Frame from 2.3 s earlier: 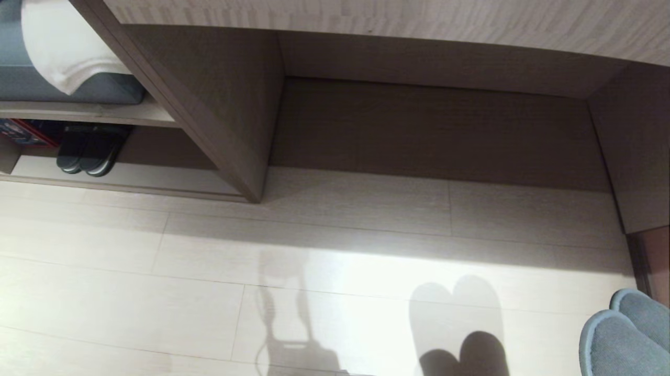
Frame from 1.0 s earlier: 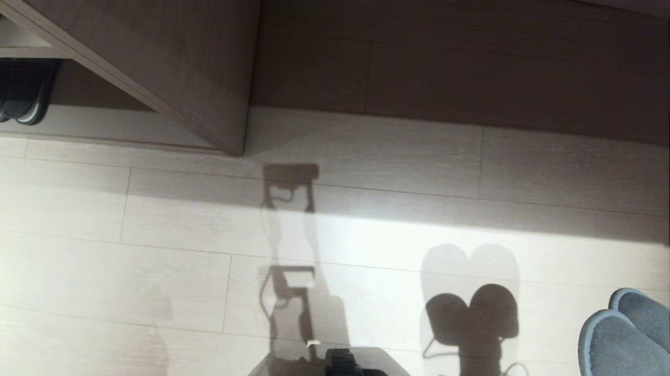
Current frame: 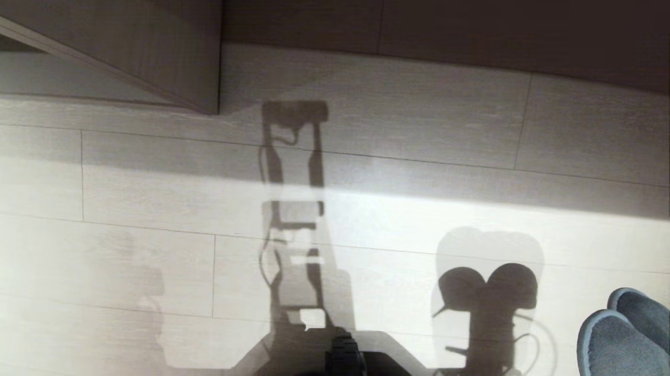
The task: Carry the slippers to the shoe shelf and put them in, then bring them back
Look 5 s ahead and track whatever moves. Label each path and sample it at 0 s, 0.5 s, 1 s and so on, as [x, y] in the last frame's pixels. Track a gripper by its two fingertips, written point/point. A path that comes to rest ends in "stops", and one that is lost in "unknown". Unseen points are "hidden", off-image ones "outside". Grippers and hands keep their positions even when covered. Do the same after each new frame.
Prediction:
pair of gray slippers: [631, 343] [637, 338] [643, 334] [643, 223] [580, 134] [540, 121] [530, 123] [522, 124] stops
robot's right gripper: outside outside outside outside [578, 105]/[581, 105] [542, 106]/[544, 106] [507, 126]/[542, 124] [505, 126]/[555, 123] [508, 144]/[565, 139] [538, 150]/[592, 143] outside

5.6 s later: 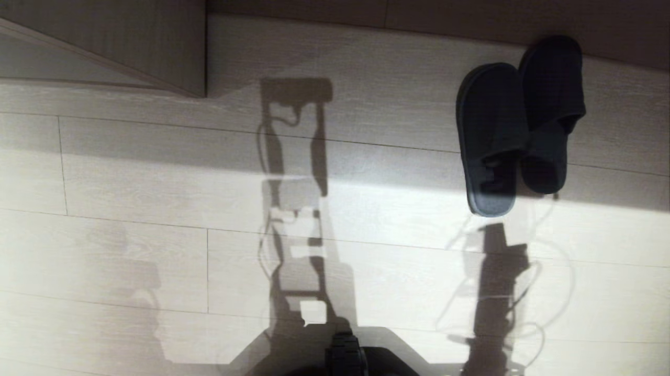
pair of gray slippers: [520, 125] [520, 126] [514, 131] [489, 151] [470, 169] [458, 187] [447, 203] [439, 219] [433, 234] [428, 249] [424, 264]

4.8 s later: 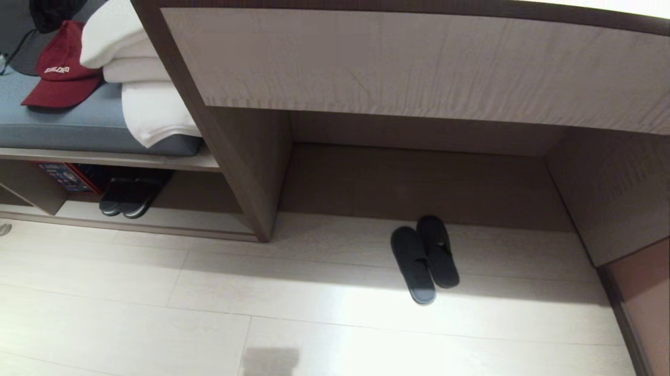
pair of gray slippers: [425, 258] [422, 274] [419, 289] [418, 302] [416, 315] [417, 327] [437, 337] [460, 350] [486, 353] [511, 354] [536, 351]

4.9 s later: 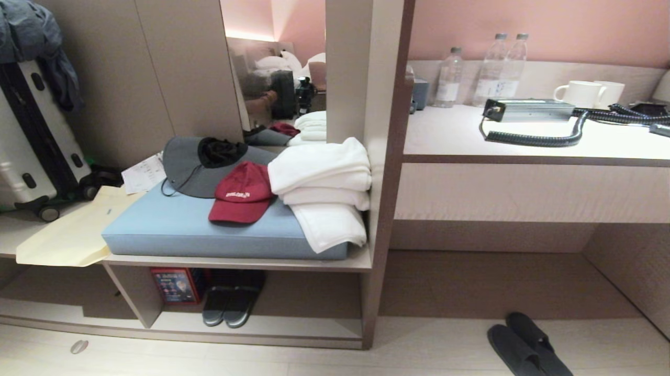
pair of gray slippers: [530, 352] [554, 348] [571, 344] [569, 336] [553, 317] [537, 297] [524, 280] [513, 264] [503, 252] [494, 240] [486, 229]

